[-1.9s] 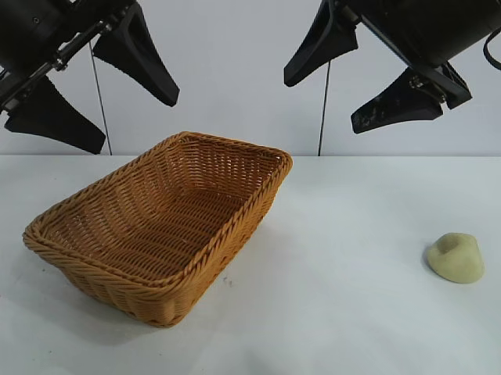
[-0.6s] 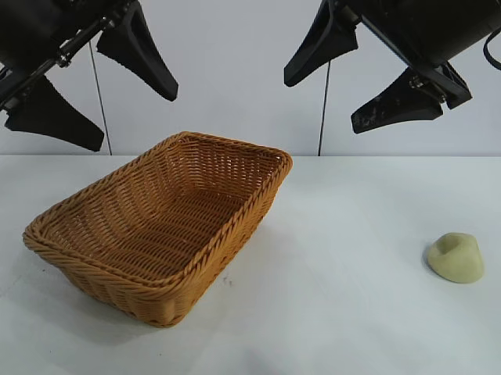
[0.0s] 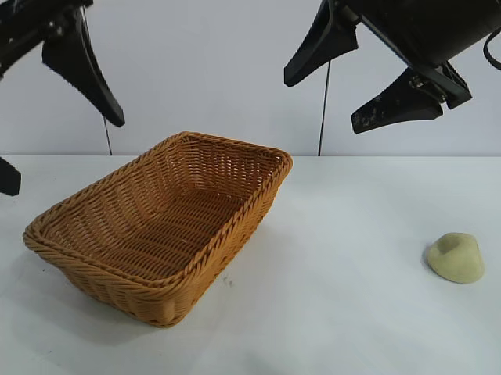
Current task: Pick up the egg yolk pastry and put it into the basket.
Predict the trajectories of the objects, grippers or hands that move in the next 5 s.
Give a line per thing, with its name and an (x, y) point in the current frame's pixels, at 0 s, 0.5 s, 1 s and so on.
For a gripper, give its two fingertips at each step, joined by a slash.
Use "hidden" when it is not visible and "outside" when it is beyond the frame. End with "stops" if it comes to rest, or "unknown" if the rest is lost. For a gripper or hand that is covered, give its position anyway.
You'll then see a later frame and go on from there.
wicker basket: (159, 227) (159, 227) (159, 227) (159, 227) (159, 227) (178, 221) (200, 186) (222, 215) (231, 232) (233, 241) (233, 246)
robot's left gripper: (40, 168)/(104, 126) (44, 229)/(103, 186) (67, 280)/(116, 237) (71, 281)/(117, 239) (78, 293)/(121, 251) (91, 280)/(97, 275) (97, 207)/(103, 202) (102, 211)/(109, 208) (115, 204)/(122, 202) (121, 213)/(128, 211) (124, 238)/(130, 236)

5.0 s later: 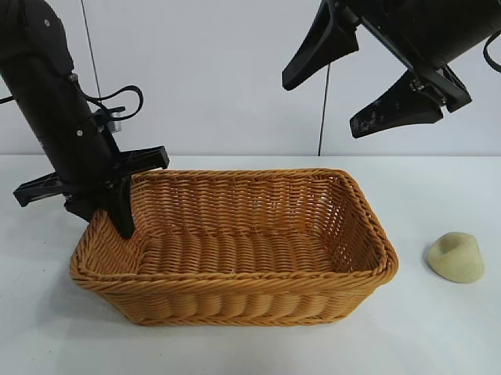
robot's left gripper: (123, 238)/(131, 236) (100, 238)/(146, 226) (68, 141)/(115, 137) outside/(13, 134) outside outside outside stops
robot's right gripper: (287, 86)/(331, 122) (287, 86)/(331, 122) (287, 86)/(331, 122) (287, 86)/(331, 122) (287, 86)/(331, 122) (287, 86)/(330, 123) (287, 86)/(330, 123) (287, 86)/(330, 123) (288, 89)/(331, 125) (358, 116)/(411, 131) (412, 123)/(469, 130)

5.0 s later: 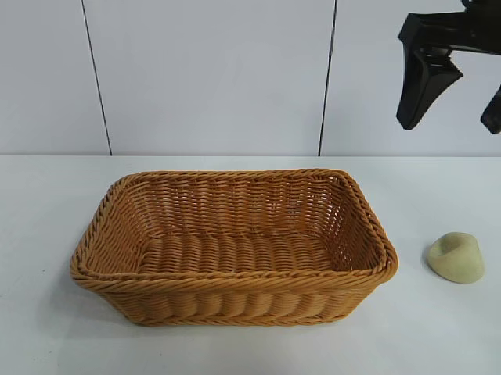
pale yellow egg yolk pastry: (456, 258) (456, 258) (456, 258) (456, 258) (458, 258) (470, 232) (484, 157) (448, 113) (376, 150) (298, 204) (239, 248)
robot's right gripper: (405, 124)/(463, 131) (486, 109)/outside (460, 151)/outside (435, 238)/(485, 248) (436, 261)/(474, 268) (454, 251)/(465, 254) (472, 161)/(484, 163) (439, 109)/(450, 112) (290, 140)/(301, 141) (217, 220)/(228, 220) (215, 252)/(241, 251)

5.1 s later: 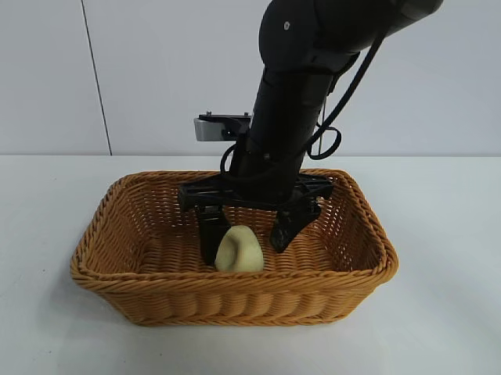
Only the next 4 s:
robot's right gripper: (208, 258)/(253, 255) (221, 197)/(275, 191) (248, 107)/(300, 105) (395, 91)/(446, 90) (455, 97)/outside outside outside outside outside

